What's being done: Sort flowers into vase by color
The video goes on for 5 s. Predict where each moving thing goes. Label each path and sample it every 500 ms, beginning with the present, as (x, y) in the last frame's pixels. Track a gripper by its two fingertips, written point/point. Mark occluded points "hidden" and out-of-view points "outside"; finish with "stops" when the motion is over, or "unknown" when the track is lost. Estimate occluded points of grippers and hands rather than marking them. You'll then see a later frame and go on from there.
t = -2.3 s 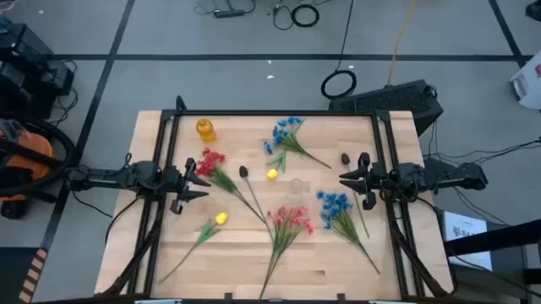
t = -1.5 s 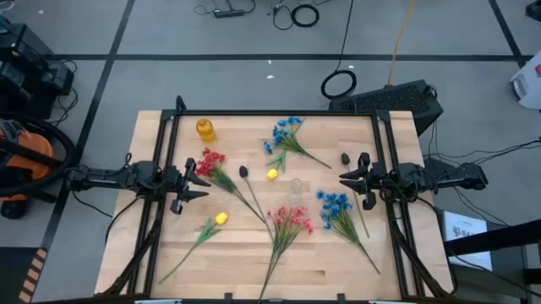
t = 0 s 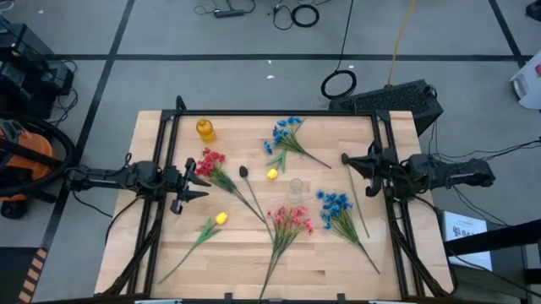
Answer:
blue flower bunch: (343, 223) (343, 223) (343, 223) (343, 223) (343, 223) (341, 218) (335, 194) (329, 169) (316, 152) (293, 147) (287, 150)
robot's right gripper: (346, 160)/(346, 160) (334, 167)/(334, 167) (346, 204)/(349, 202) (354, 228)/(362, 221) (352, 233)/(360, 226) (349, 235)/(352, 231) (344, 224)/(344, 224) (335, 183)/(335, 182) (310, 166)/(310, 166) (291, 159)/(291, 159) (290, 160)/(290, 160)

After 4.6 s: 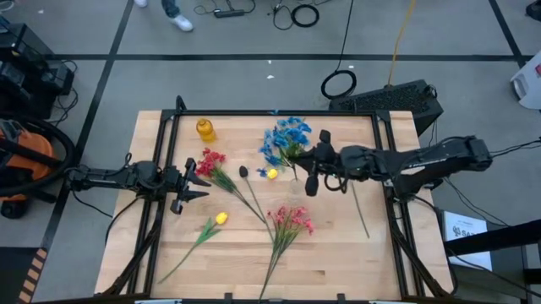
blue flower bunch: (287, 145) (288, 152) (289, 159) (289, 167) (289, 171) stops
robot's left gripper: (211, 187)/(209, 195) (211, 187)/(209, 195) (211, 187)/(209, 195) (211, 187)/(209, 195) (211, 187)/(209, 195) (211, 187)/(208, 195) (205, 160)/(205, 166) (216, 142)/(220, 144) (218, 161)/(224, 158) (217, 168)/(224, 166) (218, 178)/(224, 176)
robot's right gripper: (289, 157)/(289, 157) (291, 163)/(291, 163) (297, 171)/(297, 169) (296, 178)/(298, 172) (310, 174)/(314, 166) (336, 190)/(341, 186) (344, 213)/(348, 210) (349, 212)/(351, 210) (345, 197)/(347, 194) stops

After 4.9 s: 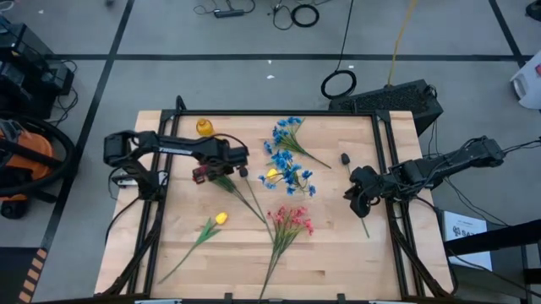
red flower bunch: (222, 178) (224, 180) (223, 183) (218, 154) (214, 125) (209, 95) (198, 84) (179, 74) (172, 72) stops
robot's left gripper: (217, 176)/(224, 174) (220, 180)/(226, 178) (222, 180)/(223, 180) (218, 169)/(219, 169) (210, 131)/(211, 131) (210, 100)/(211, 100) (203, 88)/(203, 89) (184, 80)/(184, 80) (178, 79)/(179, 79) (177, 78)/(177, 79) (180, 83)/(180, 83)
robot's right gripper: (344, 197)/(345, 194) (344, 197)/(345, 194) (344, 197)/(345, 194) (342, 197)/(344, 194) (342, 194)/(343, 191) (340, 186)/(342, 183) (340, 185)/(342, 182) stops

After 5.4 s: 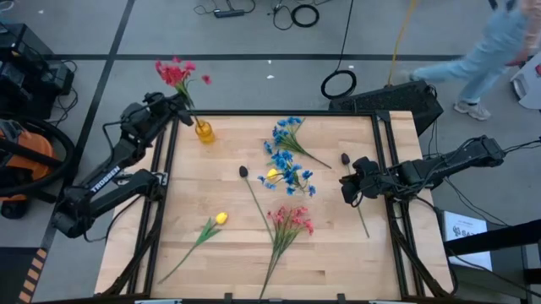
robot's left gripper: (186, 92)/(186, 92) (189, 102)/(191, 103) (187, 101)/(193, 104) (184, 104)/(191, 108) (182, 112)/(189, 116) (184, 124)/(191, 127) (195, 133)/(201, 136) (211, 147)/(217, 152) (224, 166)/(229, 172) (227, 183)/(233, 190) (218, 208)/(225, 214)

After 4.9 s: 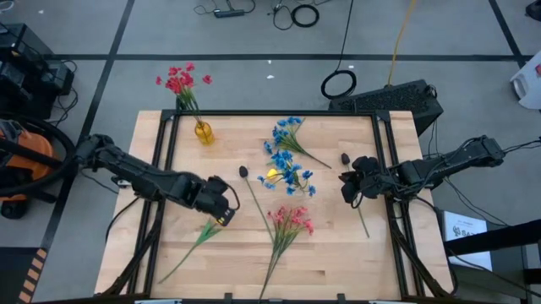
yellow tulip: (200, 240) (200, 240) (201, 242) (205, 219) (211, 158) (177, 119) (197, 109) (220, 106) (198, 100) (181, 101) (183, 102)
robot's left gripper: (219, 203)/(226, 210) (212, 222)/(219, 229) (205, 232)/(212, 239) (216, 231)/(217, 232) (213, 152)/(213, 152) (176, 109)/(176, 109) (186, 107)/(186, 107) (225, 99)/(225, 99) (201, 99)/(201, 99) (184, 99)/(184, 99) (179, 95)/(179, 95)

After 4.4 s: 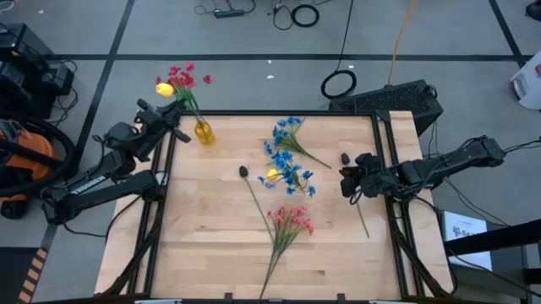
yellow tulip: (181, 101) (182, 102) (184, 102) (185, 102) (187, 110) (188, 113) (192, 119) (192, 120) (196, 125) stops
robot's left gripper: (185, 99)/(185, 99) (180, 96)/(180, 96) (183, 95)/(183, 95) (186, 98)/(186, 98) (188, 105)/(189, 106) (188, 108)/(194, 111) (189, 107)/(197, 111) (192, 121)/(198, 125) (195, 135)/(201, 139) (202, 147)/(207, 151) (214, 168)/(219, 172)
robot's right gripper: (340, 171)/(342, 169) (340, 169)/(343, 167) (340, 168)/(343, 167) (340, 168)/(343, 167) (340, 168)/(343, 167) (340, 168)/(343, 167) (336, 165)/(338, 163) (332, 151)/(334, 150) (338, 150)/(339, 150) (340, 158)/(343, 157) (347, 168)/(355, 166)

